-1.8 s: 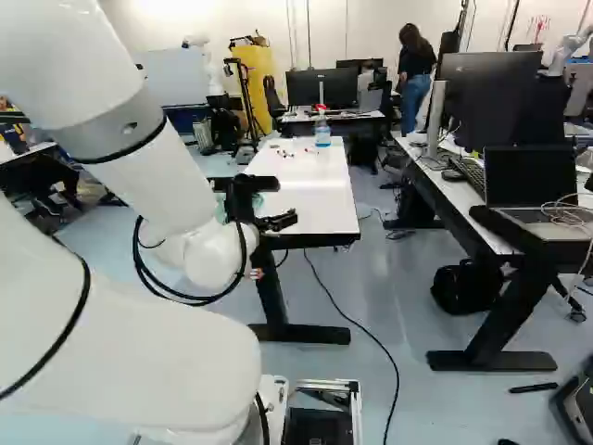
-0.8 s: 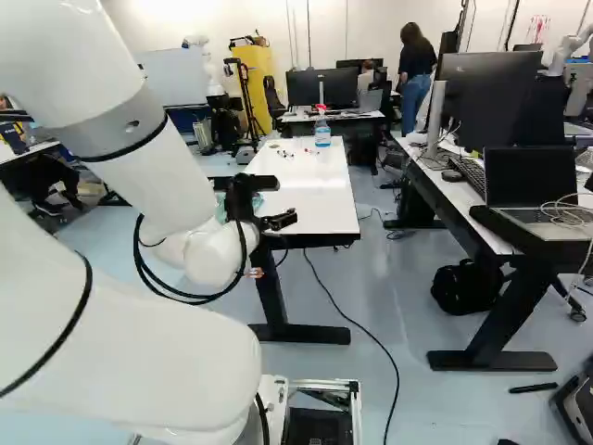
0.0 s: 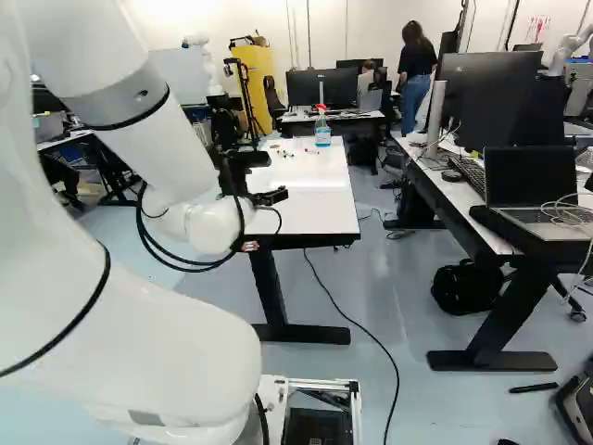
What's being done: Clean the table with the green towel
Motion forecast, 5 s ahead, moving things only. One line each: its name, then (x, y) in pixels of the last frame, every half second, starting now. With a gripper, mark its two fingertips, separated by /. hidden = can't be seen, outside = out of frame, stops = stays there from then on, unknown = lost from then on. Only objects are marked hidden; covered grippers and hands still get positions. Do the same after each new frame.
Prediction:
green towel: (240, 207) (240, 207) (240, 207) (240, 207) (240, 207) (240, 207) (240, 207) (240, 207) (240, 203) (241, 198) (243, 189)
robot's right gripper: (245, 193)/(285, 191) (238, 193)/(277, 190) (230, 192)/(268, 188) (224, 193)/(260, 189) (221, 198)/(256, 193) (222, 205)/(256, 200) (221, 209)/(255, 204) (225, 209)/(252, 205) (237, 208)/(242, 207) (238, 200)/(242, 199) (240, 186)/(245, 186)

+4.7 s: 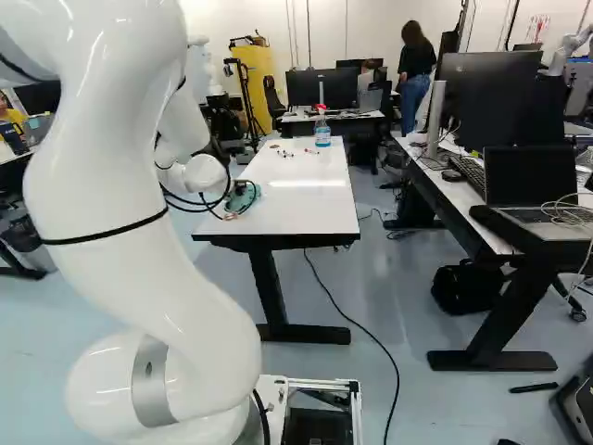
green towel: (241, 196) (244, 185) (247, 174) (249, 166) (252, 161) (254, 162) (256, 169) (257, 174) (257, 176) stops
robot's right gripper: (239, 195)/(243, 194) (241, 182)/(246, 181) (243, 168)/(248, 168) (247, 163)/(251, 163) (250, 157)/(254, 156) (252, 156)/(256, 156) (254, 164)/(258, 164) (255, 169)/(259, 169) (255, 172)/(259, 171) (256, 176)/(259, 176) (256, 181)/(260, 180)

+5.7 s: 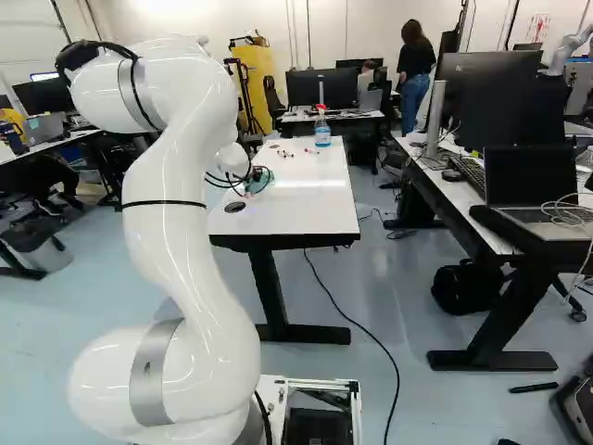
green towel: (258, 180) (262, 179) (271, 178) (280, 177) (286, 179) (281, 182) (273, 182) (271, 181) (278, 180) (285, 178) (284, 180)
robot's right gripper: (256, 181)/(260, 181) (259, 180)/(263, 179) (270, 178)/(273, 177) (280, 177)/(283, 177) (285, 180)/(289, 180) (278, 183)/(282, 183) (268, 183)/(271, 183) (266, 180)/(269, 180) (273, 177)/(276, 177) (283, 176)/(287, 176) (283, 180)/(287, 180)

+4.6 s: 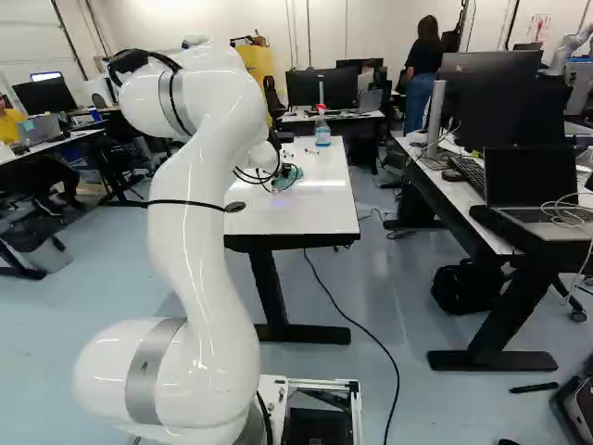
green towel: (286, 178) (283, 180) (276, 182) (268, 184) (258, 186) (252, 188) (252, 187) (258, 185) (271, 182) (283, 181) (289, 179)
robot's right gripper: (285, 177)/(288, 176) (282, 181)/(285, 180) (272, 183)/(275, 182) (268, 182)/(272, 182) (255, 184)/(259, 184) (248, 187)/(252, 187) (247, 186)/(251, 185) (255, 180)/(259, 180) (267, 179)/(271, 179) (279, 178)/(283, 178) (289, 176)/(293, 176)

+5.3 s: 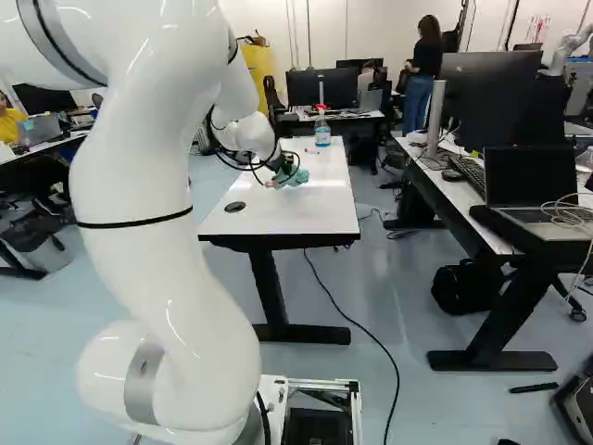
green towel: (291, 178) (293, 182) (297, 186) (297, 188) (297, 188) (296, 189) (300, 188) (310, 186) (321, 186) (327, 189) (321, 192)
robot's right gripper: (287, 175)/(291, 175) (288, 179)/(293, 179) (293, 184)/(297, 184) (293, 185)/(297, 185) (293, 189)/(297, 189) (293, 189)/(297, 190) (296, 187)/(300, 187) (306, 184)/(310, 185) (318, 184)/(322, 185) (325, 188)/(329, 189) (317, 192)/(321, 193)

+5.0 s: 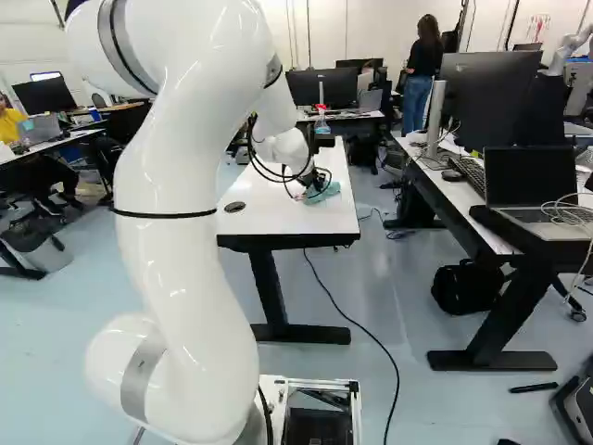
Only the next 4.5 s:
green towel: (322, 192) (311, 192) (308, 191) (315, 189) (319, 190) (322, 193) (318, 196) (307, 196) (304, 195) (297, 197)
robot's right gripper: (318, 192)/(322, 192) (306, 193)/(310, 193) (301, 189)/(305, 189) (310, 187)/(314, 187) (322, 187)/(326, 187) (324, 192)/(328, 192) (314, 195)/(318, 196) (302, 195)/(306, 196) (300, 191)/(304, 192) (294, 195)/(298, 195)

